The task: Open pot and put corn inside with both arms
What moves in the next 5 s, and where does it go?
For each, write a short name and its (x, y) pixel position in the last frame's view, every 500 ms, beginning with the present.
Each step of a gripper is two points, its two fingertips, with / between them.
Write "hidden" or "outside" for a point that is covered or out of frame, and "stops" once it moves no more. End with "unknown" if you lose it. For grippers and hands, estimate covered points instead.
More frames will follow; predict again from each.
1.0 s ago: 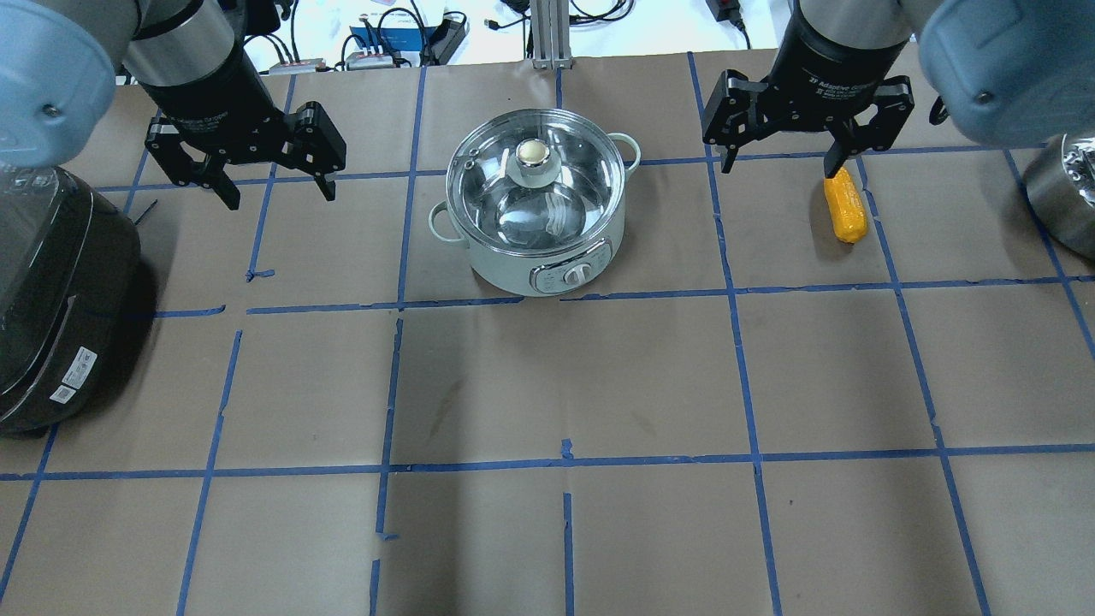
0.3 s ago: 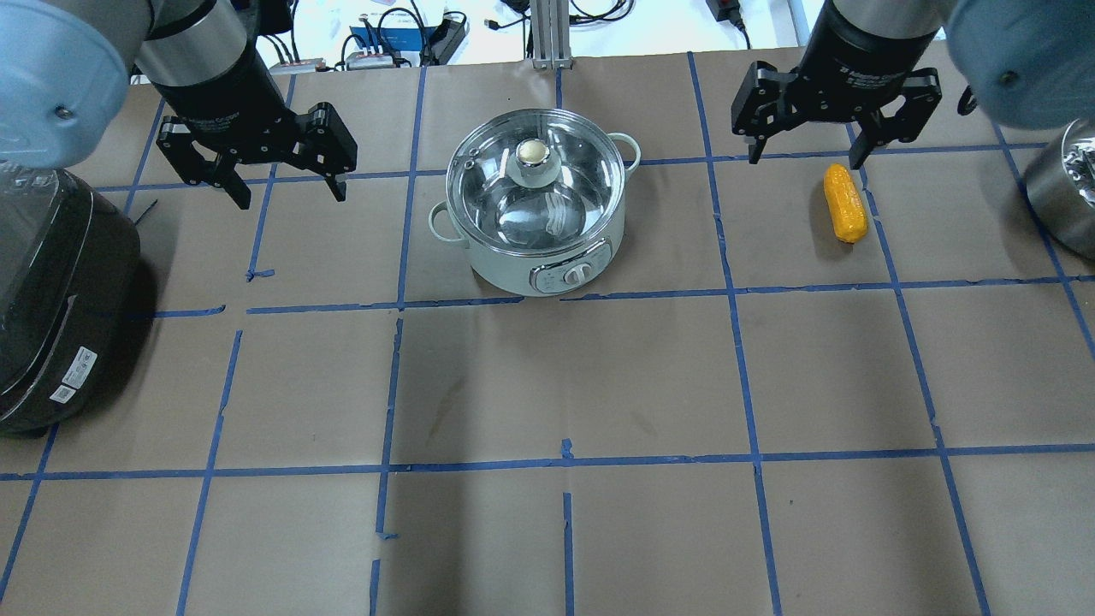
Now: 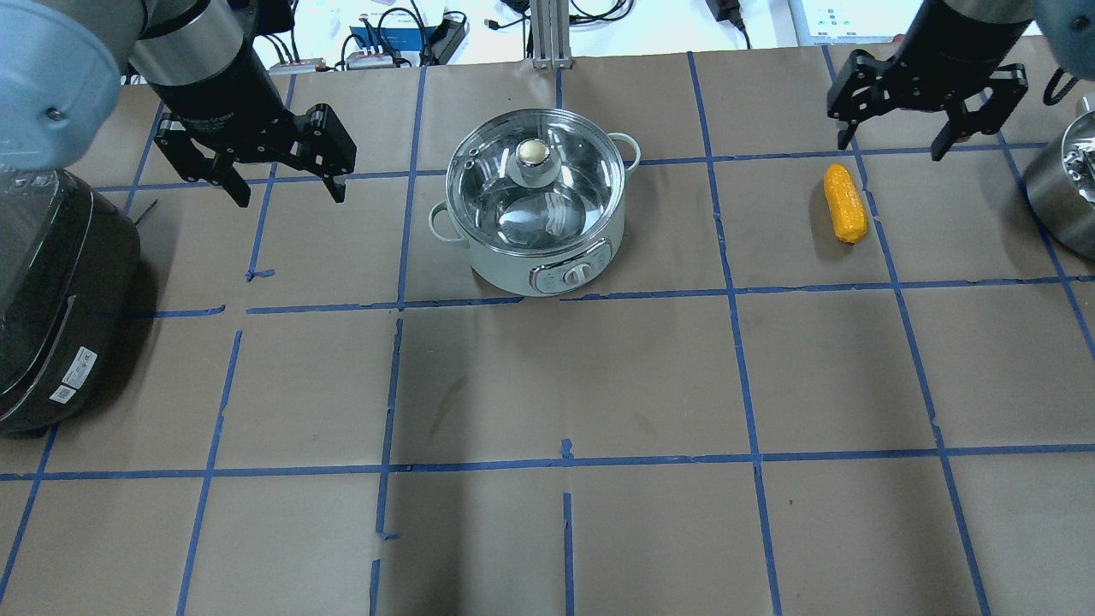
glass pot lid: (536, 180) (536, 180) (536, 180) (536, 180) (536, 180) (488, 178) (403, 174) (317, 171) (291, 180) (307, 197) (322, 214)
yellow corn cob: (843, 204) (843, 204) (843, 204) (846, 179) (849, 152) (792, 146) (688, 157) (583, 168) (542, 180) (544, 193) (546, 206)
robot's left gripper: (252, 201)/(339, 197) (256, 180)/(339, 183) (360, 118)/(433, 111) (476, 134)/(541, 126) (509, 153)/(553, 147) (514, 151)/(548, 146) (396, 110)/(434, 104) (248, 124)/(283, 118) (278, 171)/(309, 166) (295, 185)/(323, 181) (300, 194)/(328, 189)
robot's right gripper: (840, 144)/(925, 154) (857, 165)/(918, 174) (827, 198)/(878, 205) (838, 200)/(863, 203) (845, 156)/(873, 158) (787, 132)/(818, 132) (672, 135)/(701, 135) (547, 157)/(573, 156) (533, 197)/(558, 196) (532, 210)/(566, 207) (520, 156)/(585, 152)

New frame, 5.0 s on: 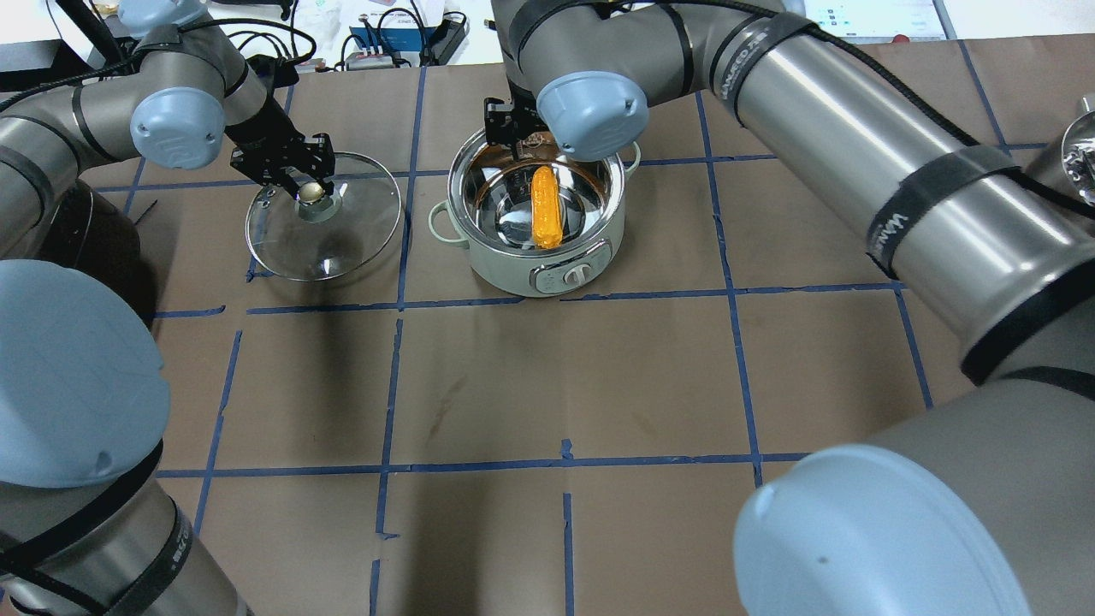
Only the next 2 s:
robot's left gripper: (300, 194)/(329, 190) (286, 188)/(337, 179) (242, 165)/(309, 155) (209, 169)/(289, 159) (219, 187)/(301, 180)
robot's right gripper: (524, 154)/(590, 150) (673, 141)/(749, 138) (767, 205)/(845, 209) (763, 141)/(861, 144) (762, 134)/(860, 137)

